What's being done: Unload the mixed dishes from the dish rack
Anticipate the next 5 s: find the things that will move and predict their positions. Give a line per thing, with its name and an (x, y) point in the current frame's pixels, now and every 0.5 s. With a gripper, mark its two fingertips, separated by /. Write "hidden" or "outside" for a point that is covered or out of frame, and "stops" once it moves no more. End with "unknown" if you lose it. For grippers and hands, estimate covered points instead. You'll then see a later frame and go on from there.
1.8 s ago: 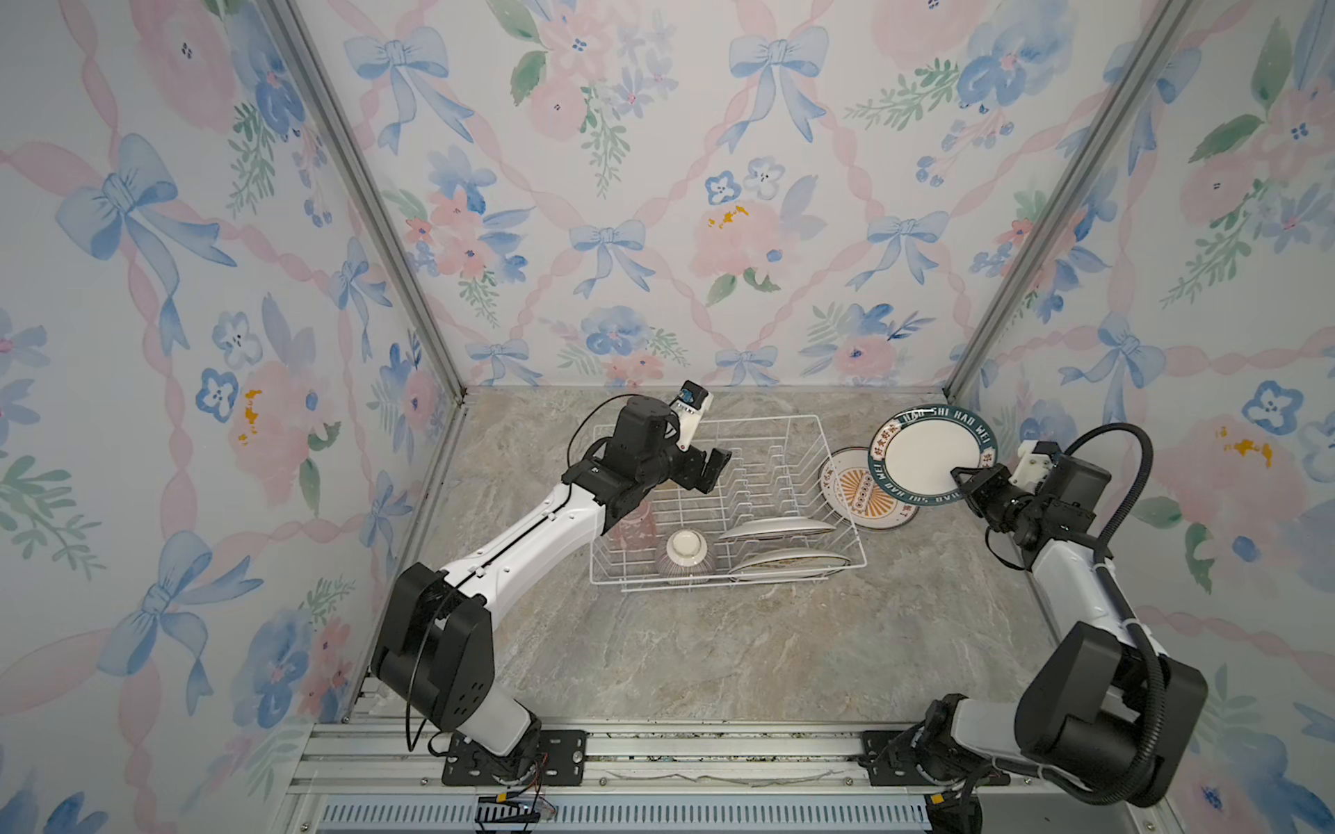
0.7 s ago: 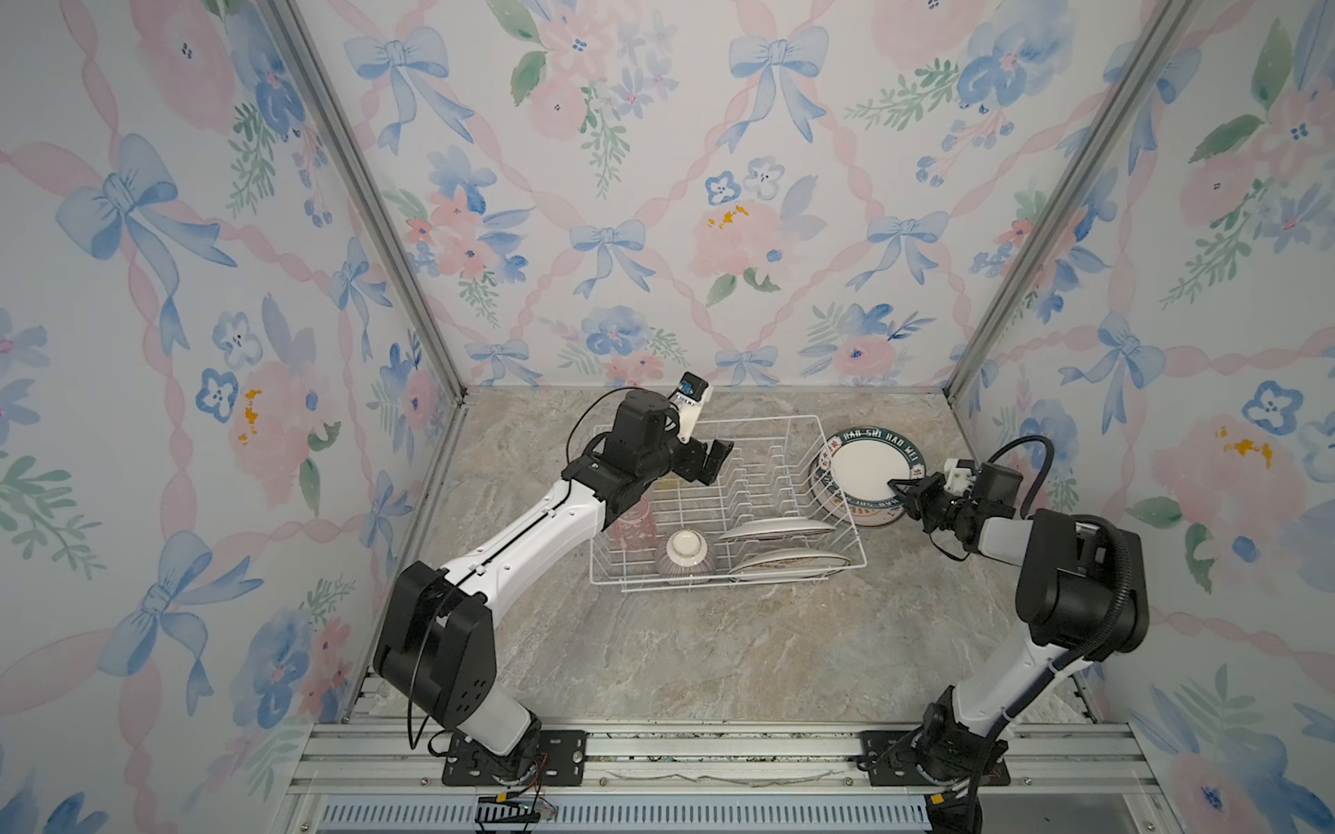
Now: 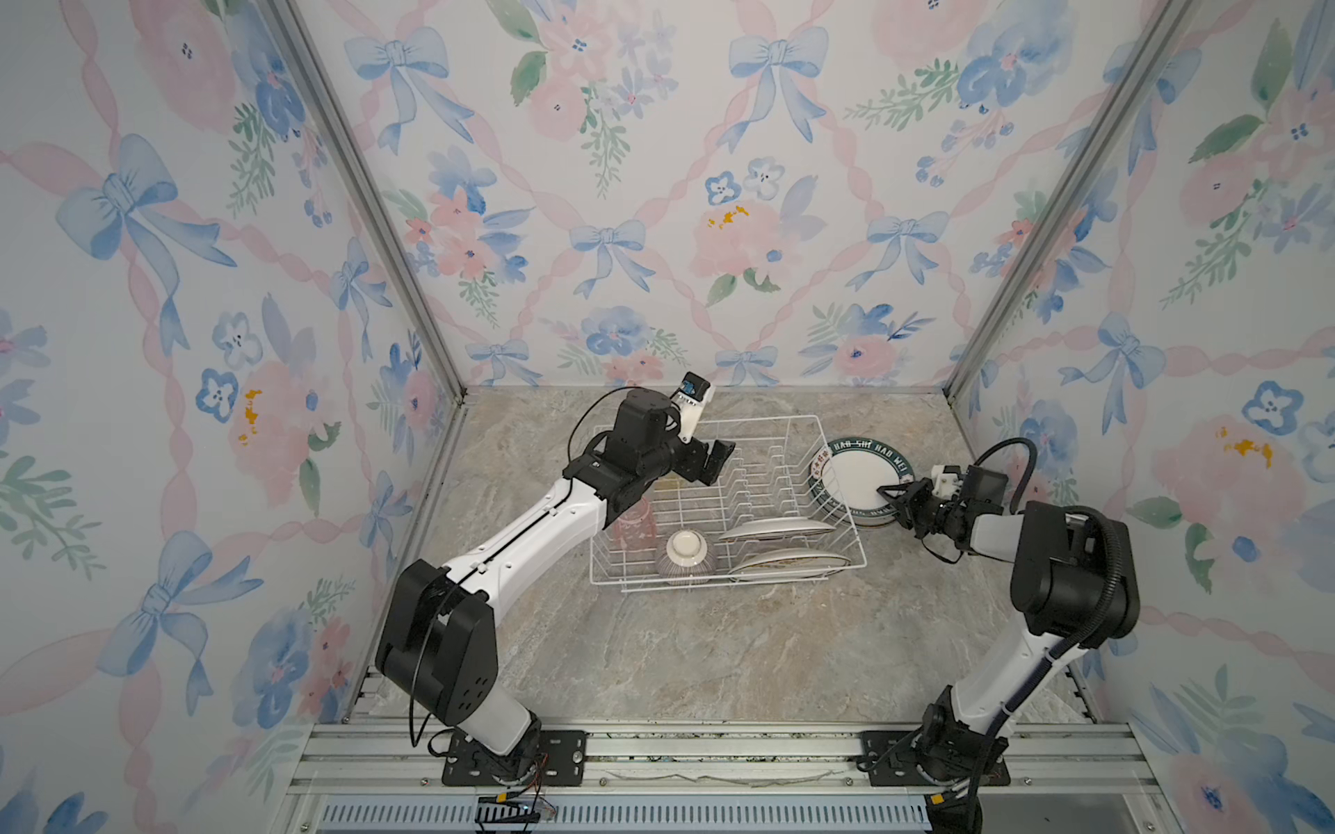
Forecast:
white plate with red characters: (778, 530) (778, 530) (778, 530) (778, 530) (778, 530) (778, 530) (778, 530) (780, 529) (787, 524) (791, 516) (789, 498)
robot's left gripper: (686, 419)/(732, 446) (688, 420)/(734, 447) (689, 421)/(734, 448) (702, 431)/(744, 461) (731, 479)/(757, 516) (734, 481)/(756, 522) (748, 502)/(764, 542) (758, 510)/(766, 534) (765, 505)/(766, 509) (769, 493)/(770, 496) (766, 488)/(767, 490)
robot's right gripper: (878, 489)/(880, 497) (884, 495)/(895, 510) (893, 504)/(910, 519) (892, 509)/(913, 526) (907, 484)/(929, 499) stops

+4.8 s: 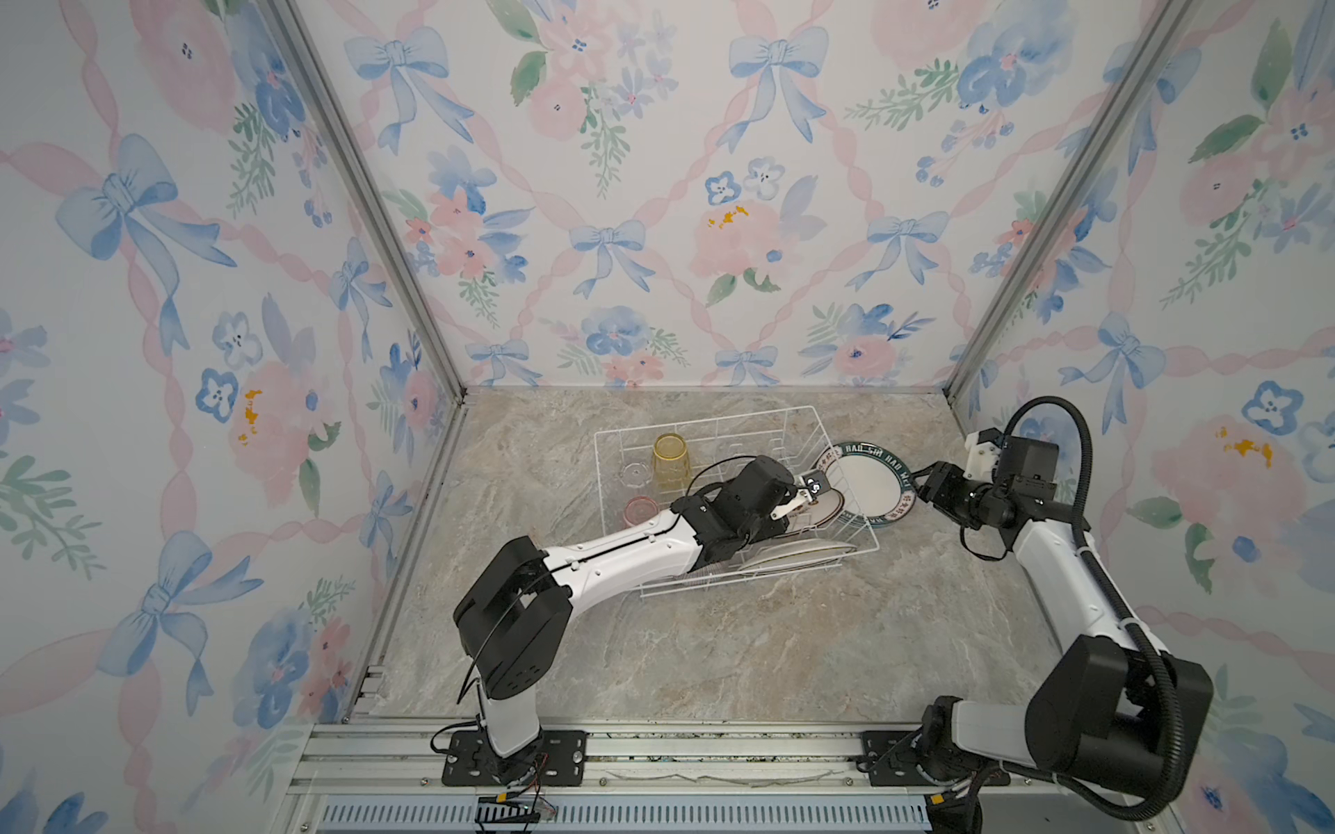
white plate with red characters: (793, 511) (784, 480) (775, 448) (772, 426) (794, 437) (806, 444) (810, 447) (840, 436) (901, 441) (913, 459) (887, 473)
robot's left gripper: (768, 490)/(769, 492) (765, 485)/(766, 488) (764, 443)/(765, 445) (727, 403)/(730, 404) (740, 412)/(742, 413) (757, 420)/(759, 421) (759, 415)/(766, 420) (724, 402)/(764, 428) (684, 418)/(730, 445) stops
robot's right gripper: (911, 478)/(933, 492) (907, 475)/(928, 488) (897, 469)/(917, 482) (878, 451)/(893, 455) (851, 445)/(859, 441) (840, 447)/(843, 444) (842, 445)/(843, 444) (851, 442)/(852, 442) (948, 442)/(949, 443) (943, 480)/(945, 482) (907, 483)/(908, 485)

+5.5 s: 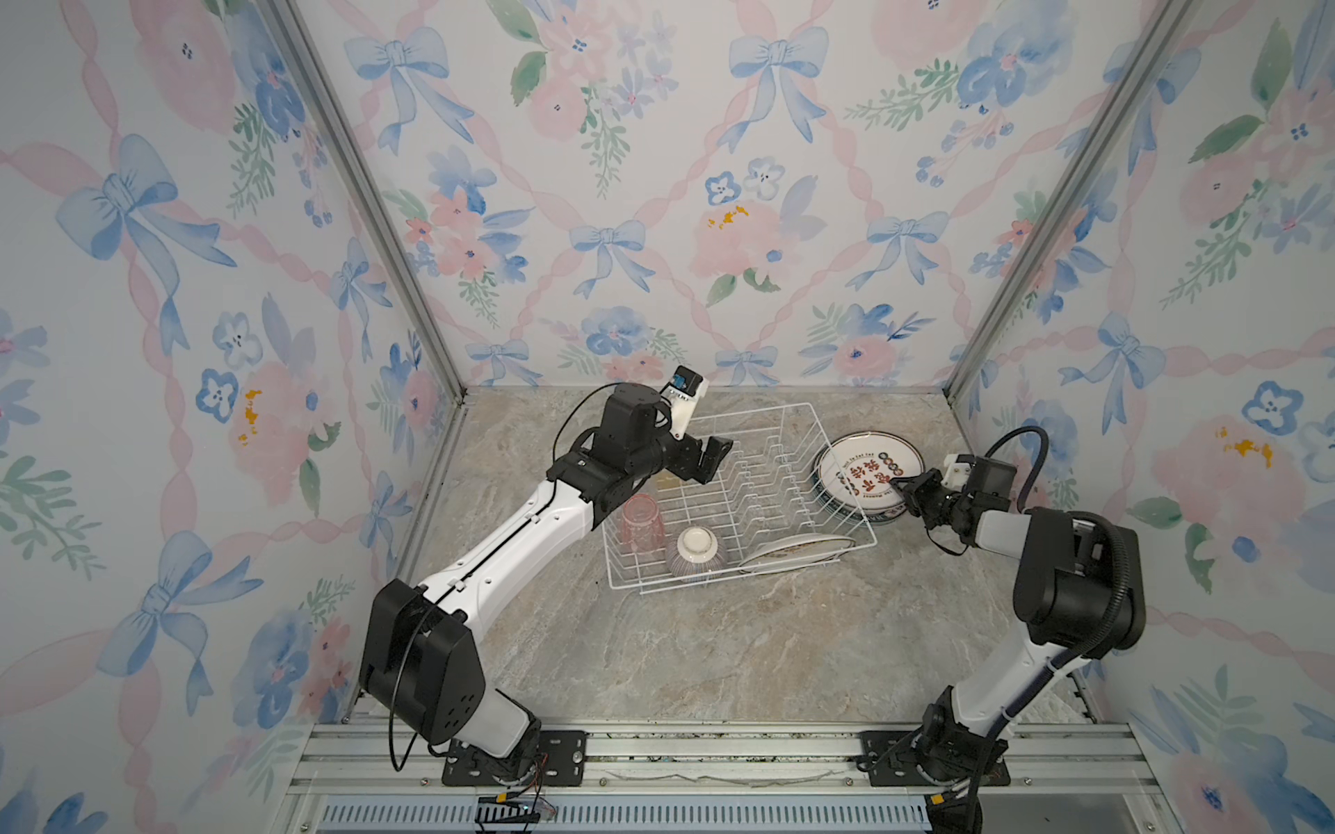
white plate with red characters: (797, 548) (797, 548) (797, 548) (797, 548) (797, 548) (797, 548) (799, 547) (802, 544) (805, 538) (794, 496) (783, 455)
robot's left gripper: (683, 417)/(729, 443) (684, 417)/(730, 443) (685, 417)/(731, 443) (697, 431)/(740, 462) (741, 495)/(768, 540) (767, 526)/(779, 561) (781, 535)/(785, 545) (780, 529)/(781, 532) (781, 516)/(782, 519) (734, 441)/(736, 443) (734, 437)/(736, 439)
robot's right gripper: (891, 481)/(892, 483) (886, 490)/(890, 498) (894, 493)/(907, 506) (900, 497)/(916, 510) (911, 482)/(928, 495) (915, 477)/(932, 490) (917, 476)/(934, 489) (915, 479)/(932, 491) (917, 475)/(934, 488) (908, 458)/(921, 466) (859, 455)/(870, 452)

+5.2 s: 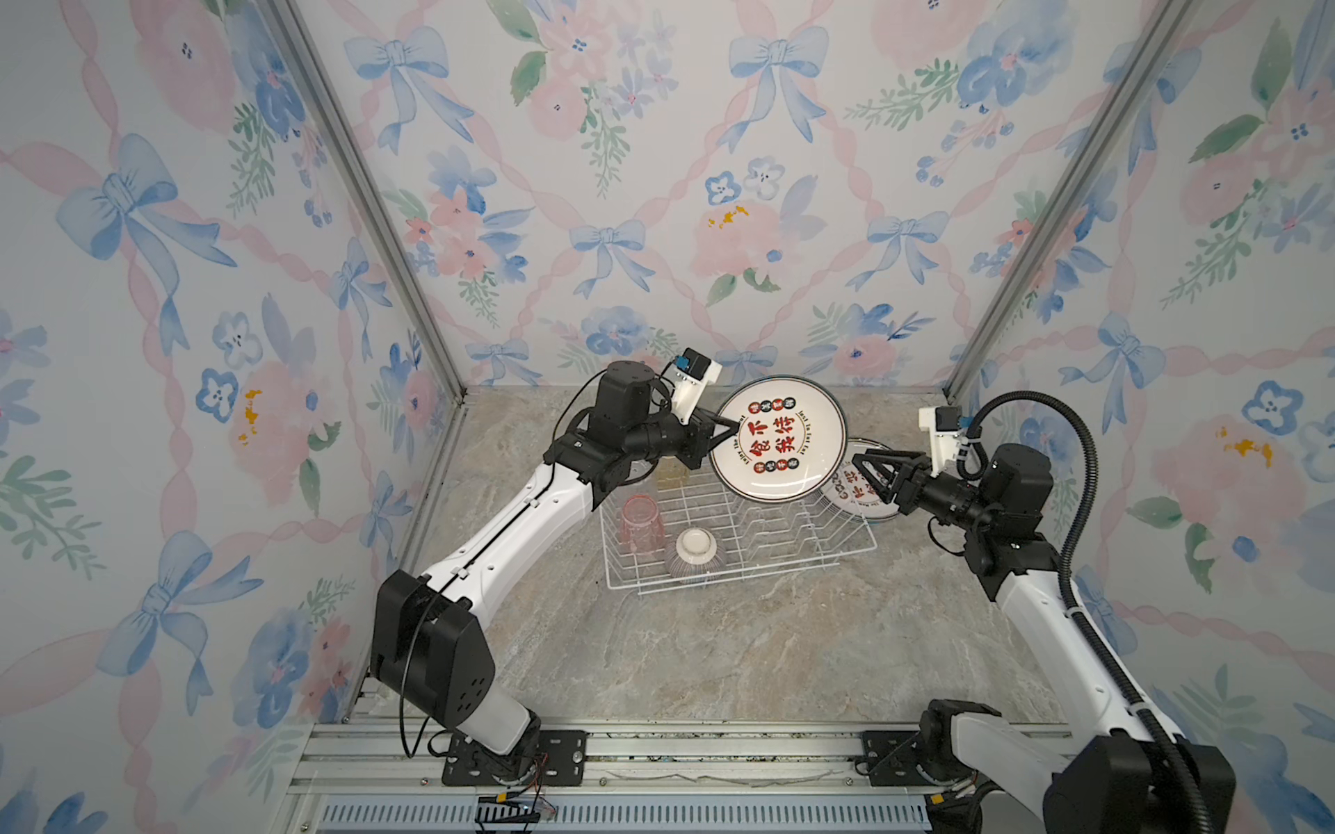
white plate with red characters: (778, 438) (785, 440) (792, 443) (795, 440) (822, 427) (884, 434) (913, 460) (881, 468) (869, 472) stops
robot's left gripper: (734, 425)/(736, 427) (744, 424)/(746, 425) (750, 430)/(751, 431) (754, 426)/(758, 429) (734, 413)/(767, 435) (683, 439)/(730, 467) (654, 438)/(705, 462) (650, 437)/(702, 460) (650, 437)/(702, 461) stops
robot's right gripper: (853, 458)/(865, 453) (846, 456)/(854, 451) (825, 455)/(829, 451) (822, 444)/(822, 443) (833, 435)/(833, 435) (942, 442)/(944, 444) (931, 480)/(933, 482) (891, 485)/(892, 488) (882, 487)/(887, 497) (891, 490)/(904, 501) (886, 506)/(906, 517)

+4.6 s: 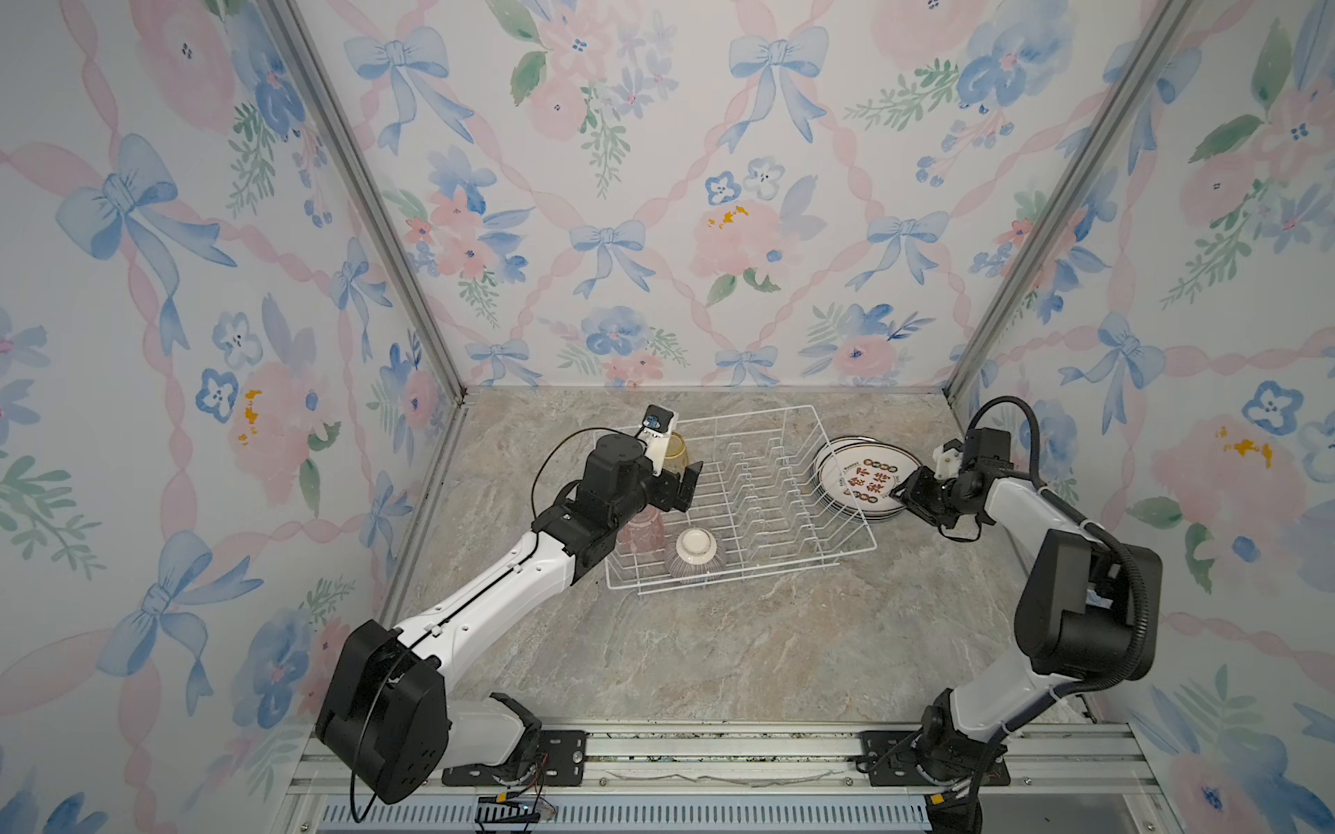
robot's left gripper: (648, 441)/(699, 465) (642, 445)/(693, 467) (606, 459)/(658, 469) (573, 497)/(627, 498) (569, 510)/(617, 509) (593, 517)/(609, 516) (600, 490)/(606, 490) (585, 498)/(621, 497) (587, 468)/(639, 474) (617, 491)/(661, 499) (625, 488)/(669, 497)
robot's right gripper: (890, 494)/(904, 504) (885, 508)/(906, 519) (903, 487)/(926, 498) (835, 475)/(852, 478) (826, 479)/(840, 481) (830, 481)/(834, 482) (828, 482)/(830, 483) (824, 483)/(834, 485) (831, 460)/(852, 462) stops

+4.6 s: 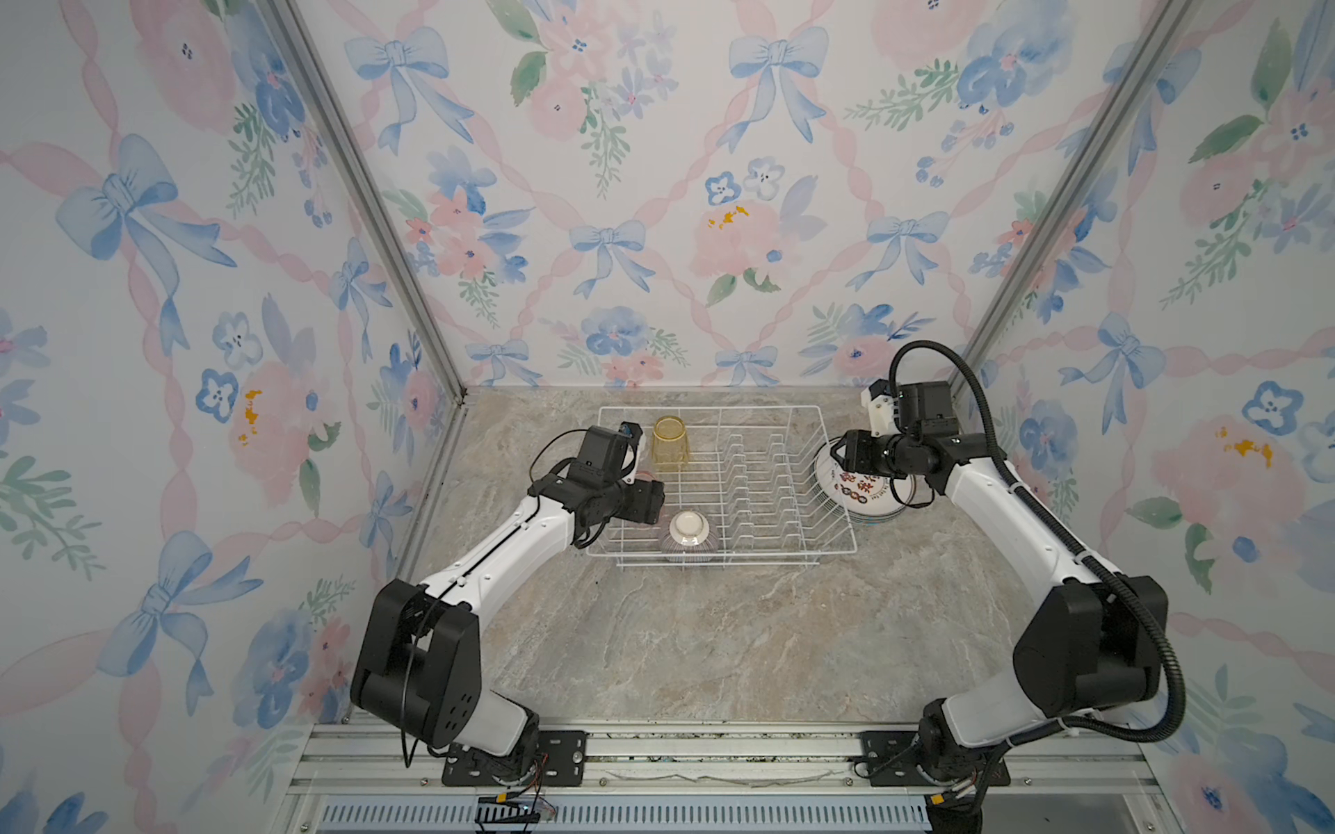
translucent pink cup: (643, 496) (643, 496) (643, 496) (643, 495) (642, 491) (647, 478) (665, 455) (690, 436) stops
robot's left gripper: (619, 490)/(662, 499) (626, 488)/(670, 497) (626, 490)/(666, 499) (628, 491)/(663, 499) (630, 490)/(662, 497) (627, 477)/(660, 484) (654, 450)/(684, 457) (685, 425)/(708, 433) stops
robot's right gripper: (831, 451)/(852, 454) (829, 449)/(850, 452) (829, 450)/(850, 453) (827, 453)/(848, 455) (826, 455)/(845, 458) (800, 449)/(813, 451) (768, 458)/(771, 459) (747, 440)/(744, 446) (744, 436)/(740, 441) (738, 431)/(733, 435) (734, 423)/(729, 428)

